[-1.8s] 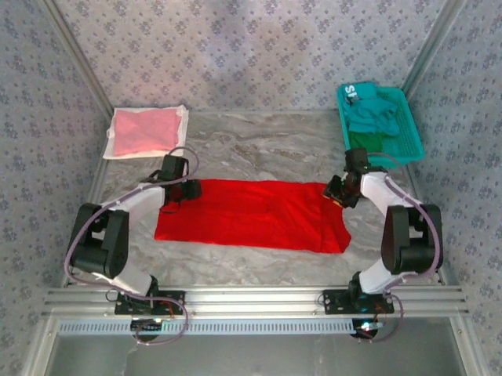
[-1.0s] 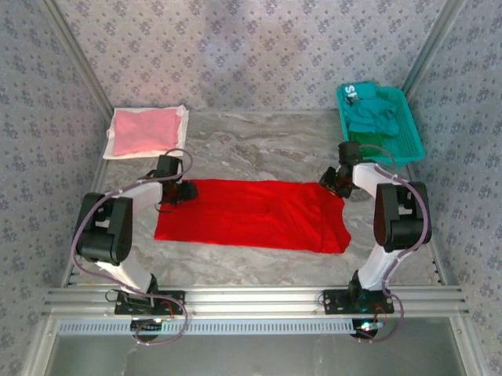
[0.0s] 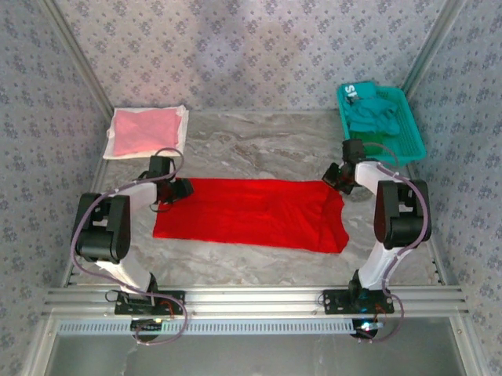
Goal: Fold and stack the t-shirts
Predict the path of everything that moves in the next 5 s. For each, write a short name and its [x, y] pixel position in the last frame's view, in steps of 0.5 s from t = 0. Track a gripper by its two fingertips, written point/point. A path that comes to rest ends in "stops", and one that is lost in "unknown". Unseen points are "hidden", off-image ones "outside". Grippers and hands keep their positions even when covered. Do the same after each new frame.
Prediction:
red t-shirt: [252, 213] [250, 212] [249, 212] [237, 200] [228, 190] [228, 190] [229, 190] [233, 190] [235, 190] stops
robot's left gripper: [178, 195]/[189, 190] [177, 196]/[187, 191] [173, 200]/[184, 194] [167, 214]/[178, 207] [175, 226]/[184, 219] [185, 174]/[185, 174] [185, 180]/[185, 180] [186, 201]/[186, 201] [196, 209]/[196, 209] [197, 183]/[197, 183] [207, 184]/[207, 184]
robot's right gripper: [328, 183]/[329, 183] [322, 178]/[331, 184] [298, 197]/[306, 200] [284, 176]/[291, 178] [264, 142]/[272, 146] [279, 166]/[281, 167] [279, 176]/[279, 176] [270, 157]/[270, 157] [269, 142]/[272, 144] [267, 157]/[271, 158] [265, 160]/[267, 160]

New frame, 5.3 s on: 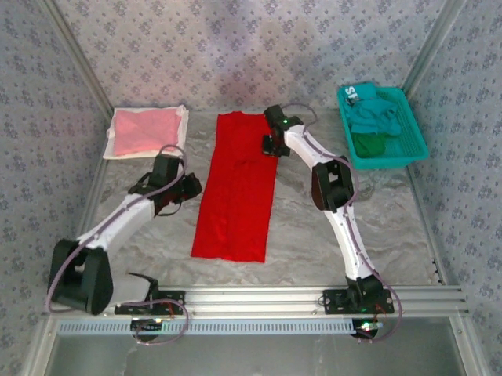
red t-shirt: [238, 187] [249, 179] [249, 179] [249, 179] [249, 179] [249, 180] [249, 181] [249, 183] [252, 181] [251, 167] [251, 163]
robot's left gripper: [198, 187]/[199, 187] [198, 238]/[205, 235] [204, 245]/[212, 241] [206, 245]/[208, 244] [211, 238]/[211, 238] [210, 243]/[210, 243] [209, 244]/[209, 244] [209, 257]/[209, 257] [217, 236]/[217, 236] [216, 194]/[216, 194] [215, 179]/[215, 179]
robot's right gripper: [270, 154]/[272, 154] [272, 137]/[278, 138] [272, 152]/[280, 153] [281, 202]/[290, 202] [285, 224]/[294, 225] [275, 243]/[286, 244] [272, 245]/[275, 246] [282, 249]/[282, 249] [288, 239]/[288, 239] [285, 196]/[285, 196] [281, 176]/[281, 176]

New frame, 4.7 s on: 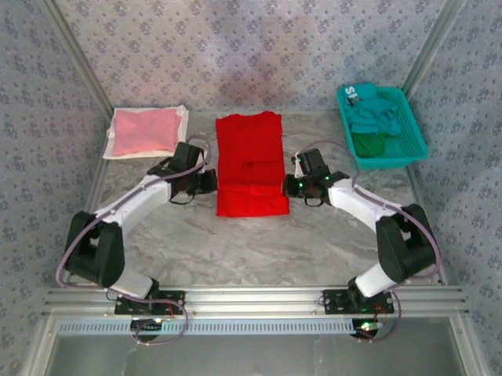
red t-shirt: [251, 165] [251, 161] [251, 161] [252, 161] [252, 171] [253, 172] [253, 172] [253, 172] [253, 172] [252, 173] [251, 189]
robot's left gripper: [215, 185]/[215, 185] [215, 171]/[217, 171] [213, 166]/[219, 165] [229, 197]/[233, 196] [219, 207]/[226, 206] [204, 219]/[216, 215] [208, 222]/[219, 218] [217, 212]/[226, 209] [215, 214]/[223, 212] [219, 213]/[219, 213] [215, 225]/[215, 225]
robot's right gripper: [285, 188]/[285, 188] [279, 167]/[282, 167] [281, 163]/[284, 164] [269, 192]/[270, 192] [265, 210]/[270, 211] [277, 213]/[291, 216] [275, 215]/[289, 218] [274, 214]/[288, 217] [275, 214]/[288, 217] [277, 213]/[277, 213] [281, 224]/[281, 224]

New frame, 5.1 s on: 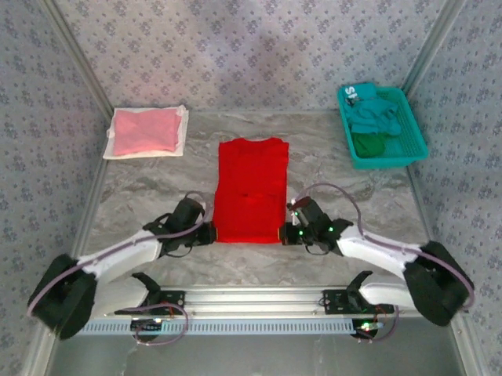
red t-shirt: [251, 191] [251, 192] [252, 181] [255, 174] [255, 173] [255, 173] [254, 173] [257, 173] [254, 171] [248, 167] [240, 160]
robot's left gripper: [215, 234]/[215, 234] [213, 221]/[213, 221] [215, 178]/[215, 178] [215, 150]/[225, 149] [219, 159]/[231, 158] [224, 180]/[233, 179] [211, 171]/[229, 167] [221, 179]/[239, 175] [234, 177]/[243, 175] [238, 174]/[238, 174] [216, 145]/[217, 145]
robot's right gripper: [281, 234]/[281, 234] [284, 221]/[285, 221] [286, 181]/[286, 181] [286, 150]/[291, 151] [277, 153]/[281, 153] [272, 179]/[275, 180] [278, 165]/[290, 167] [281, 174]/[293, 177] [280, 174]/[291, 177] [284, 170]/[295, 173] [285, 160]/[301, 162]

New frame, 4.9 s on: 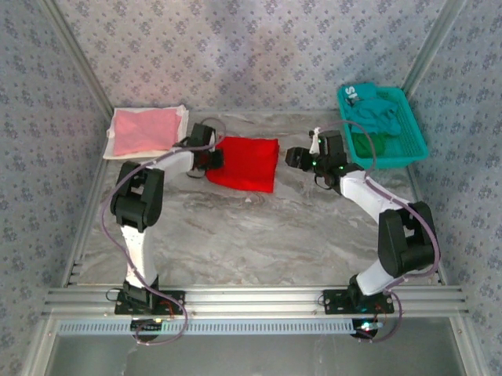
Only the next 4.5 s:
red t-shirt: [243, 164] [228, 144] [203, 131] [177, 118] [156, 115] [152, 120] stops
robot's left gripper: [220, 162]/[221, 162] [209, 129]/[210, 130] [184, 95]/[184, 95] [160, 96]/[161, 96] [137, 102]/[138, 102] [101, 115]/[126, 111] [142, 158]/[171, 155] [146, 187]/[174, 186] [144, 183]/[172, 182] [145, 179]/[172, 178]
robot's right gripper: [288, 155]/[303, 158] [278, 163]/[296, 164] [267, 163]/[285, 163] [269, 165]/[288, 166] [271, 165]/[290, 167] [274, 161]/[294, 162] [297, 162]/[324, 160] [335, 182]/[364, 185] [337, 182]/[365, 184] [333, 183]/[360, 183]

